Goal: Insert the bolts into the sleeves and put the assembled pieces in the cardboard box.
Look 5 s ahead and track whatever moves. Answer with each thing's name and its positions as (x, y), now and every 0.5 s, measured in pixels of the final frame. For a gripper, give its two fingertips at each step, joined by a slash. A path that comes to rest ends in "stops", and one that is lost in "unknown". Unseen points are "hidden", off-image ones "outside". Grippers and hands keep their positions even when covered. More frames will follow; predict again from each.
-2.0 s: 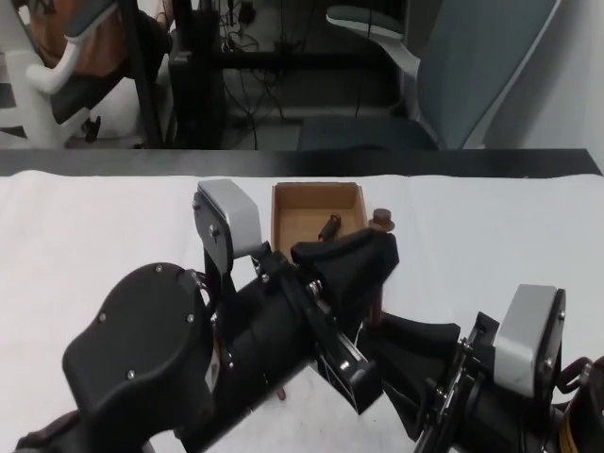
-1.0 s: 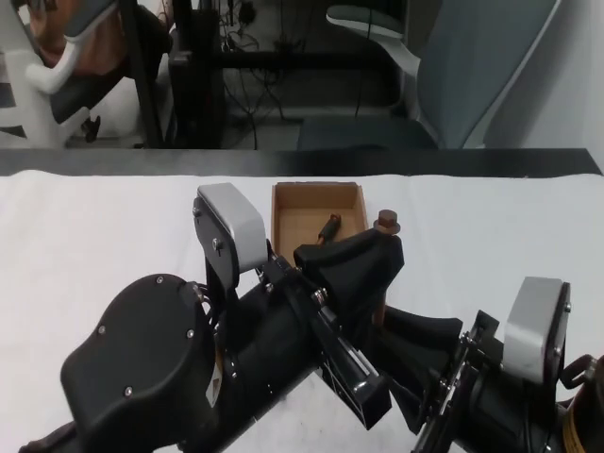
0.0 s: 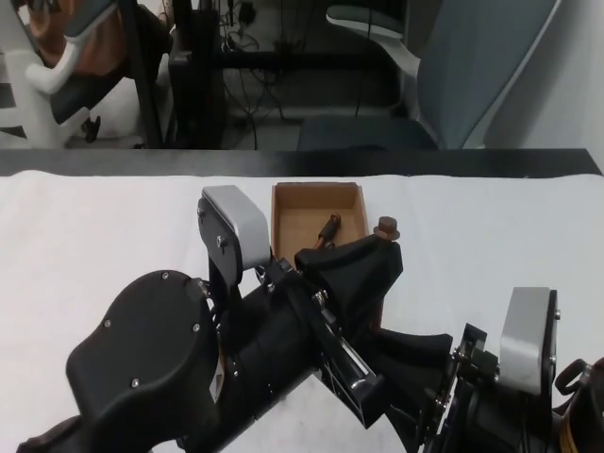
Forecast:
rusty flanged bolt: (382, 274) (383, 277) (382, 281) (379, 288) (394, 293) (428, 251) (444, 189) hidden hidden hidden hidden
black sleeve: (374, 337) (375, 338) (374, 334) hidden hidden (430, 242) (444, 181) hidden hidden hidden hidden
left gripper: (377, 237)/(398, 248) (378, 242)/(400, 253) (377, 244)/(400, 257) (375, 253)/(398, 264) (364, 254)/(399, 280) (343, 288)/(385, 310) (330, 351)/(357, 334) (323, 362)/(352, 344) (318, 337)/(347, 322) (315, 260)/(341, 254) (313, 183)/(336, 187)
right gripper: (361, 353)/(380, 334) (362, 355)/(381, 336) (361, 352)/(381, 334) (363, 338)/(384, 318) (381, 313)/(404, 294) (418, 248)/(440, 237) (410, 200)/(430, 193) (351, 230)/(369, 221) (339, 259)/(361, 257) (395, 288)/(431, 307) (451, 317)/(502, 356)

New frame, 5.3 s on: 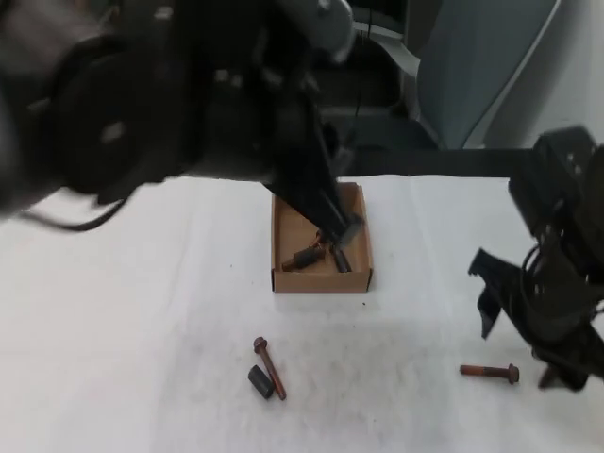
rusty flanged bolt: (490, 373) (490, 373) (490, 373) (492, 372) (486, 264) (425, 195) (332, 199) (337, 173) (322, 216) (308, 260) (240, 179)
black sleeve: hidden hidden hidden hidden (310, 194) (305, 219) (297, 260) (307, 256) (306, 256) (305, 256) (243, 165)
left gripper: (311, 137)/(332, 146) (297, 122)/(316, 133) (288, 111)/(307, 123) (289, 111)/(308, 122) (297, 161)/(314, 174) (296, 219)/(313, 233) (288, 260)/(306, 275) (296, 256)/(316, 273) (295, 252)/(315, 270) (293, 248)/(314, 267) (236, 159)/(254, 170)
right gripper: (485, 335)/(545, 385) (492, 335)/(537, 389) (495, 345)/(528, 395) (499, 359)/(520, 386) (490, 247)/(506, 258) (424, 171)/(440, 169) (327, 173)/(343, 151) (331, 143)/(349, 120) (315, 184)/(336, 157) (299, 225)/(323, 193) (311, 323)/(357, 272)

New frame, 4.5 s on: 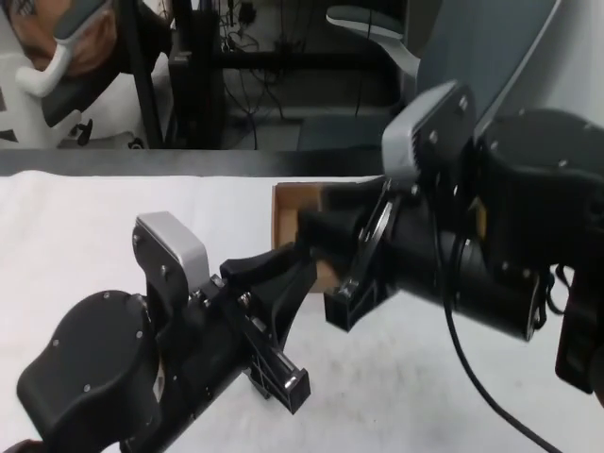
rusty flanged bolt: hidden (304, 258) (304, 258) hidden hidden hidden hidden hidden (307, 270) stops
black sleeve: hidden (306, 257) (306, 257) hidden hidden hidden hidden hidden (306, 269) stops
rusty flanged bolt: (308, 260) (240, 179) (296, 167) (302, 193) (319, 204) (311, 210) hidden hidden (306, 213) stops
black sleeve: (305, 256) (243, 165) (299, 159) hidden hidden hidden hidden hidden (311, 211) stops
black sleeve: (261, 381) (261, 381) (261, 381) (261, 381) hidden hidden (261, 381) (262, 381) hidden (423, 274) (408, 308)
left gripper: (293, 248)/(314, 267) (236, 159)/(254, 170) (293, 153)/(303, 164) (302, 168)/(312, 181) (310, 157)/(325, 173) (274, 115)/(285, 128) (275, 120)/(285, 133) (271, 145)/(287, 155) (234, 247)/(279, 242) (242, 321)/(295, 325) (219, 370)/(287, 356)
right gripper: (299, 225)/(323, 193) (311, 323)/(357, 272) (281, 369)/(307, 316) (263, 404)/(283, 350) (246, 431)/(270, 371) (247, 393)/(276, 371) (250, 375)/(278, 386) (276, 359)/(292, 346) (369, 226)/(382, 213) (420, 293)/(435, 273) (404, 328)/(417, 308)

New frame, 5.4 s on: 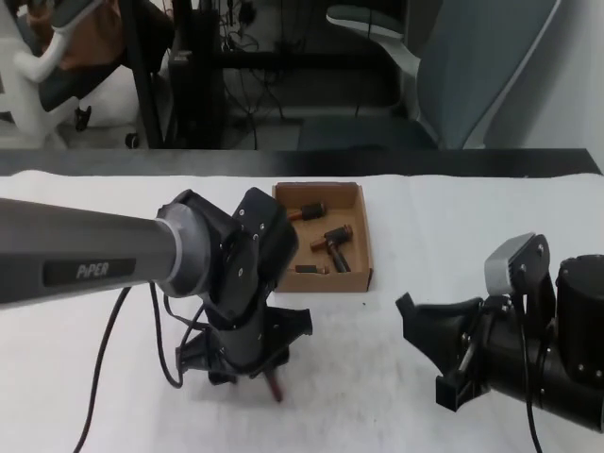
rusty flanged bolt: (268, 370) (284, 358) (296, 326) (294, 337) (300, 365) (308, 369) (314, 377) (321, 316) (300, 244) (304, 247) (325, 275)
black sleeve: (408, 308) (448, 436) (463, 443) (475, 428) (475, 431) (475, 431) (475, 431) (433, 390) (359, 360) (322, 336) (327, 330)
left gripper: (220, 379)/(281, 360) (271, 347)/(290, 344) (286, 316)/(304, 314) (284, 331)/(304, 326) (289, 366)/(308, 357) (295, 369)/(316, 358) (301, 376)/(323, 363) (314, 302)/(333, 304) (289, 202)/(316, 212) (291, 205)/(319, 216) (312, 230)/(340, 243)
right gripper: (405, 328)/(418, 309) (447, 451)/(461, 435) (464, 451)/(481, 438) (478, 451)/(500, 425) (491, 451)/(519, 425) (470, 444)/(498, 424) (466, 439)/(486, 427) (430, 407)/(447, 388) (351, 385)/(368, 359) (312, 361)/(332, 338) (316, 355)/(337, 332)

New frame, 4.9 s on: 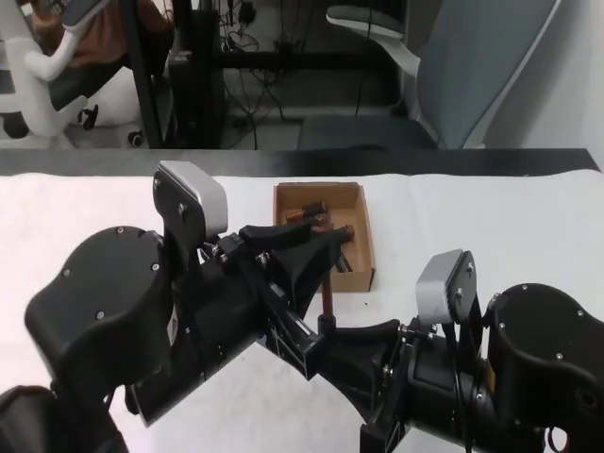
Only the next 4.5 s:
rusty flanged bolt: (325, 273) (326, 286) (333, 290) (358, 251) (351, 203) (321, 222) (300, 228) stops
black sleeve: (327, 331) (327, 323) (333, 303) (357, 238) (351, 195) (321, 218) (304, 230) stops
left gripper: (311, 227)/(341, 240) (313, 238)/(339, 254) (311, 248)/(340, 271) (286, 238)/(329, 270) (210, 206)/(226, 209) (112, 246)/(124, 254) (60, 219)/(72, 227) (38, 260)/(49, 271) (79, 307)/(89, 317) (120, 351)/(129, 360)
right gripper: (316, 357)/(337, 333) (317, 348)/(337, 326) (323, 326)/(344, 306) (347, 254)/(366, 236) (344, 206)/(358, 191) (320, 191)/(338, 174) (372, 74)/(393, 60) (524, 149)/(538, 132) (539, 308)/(549, 293) (509, 394)/(517, 382)

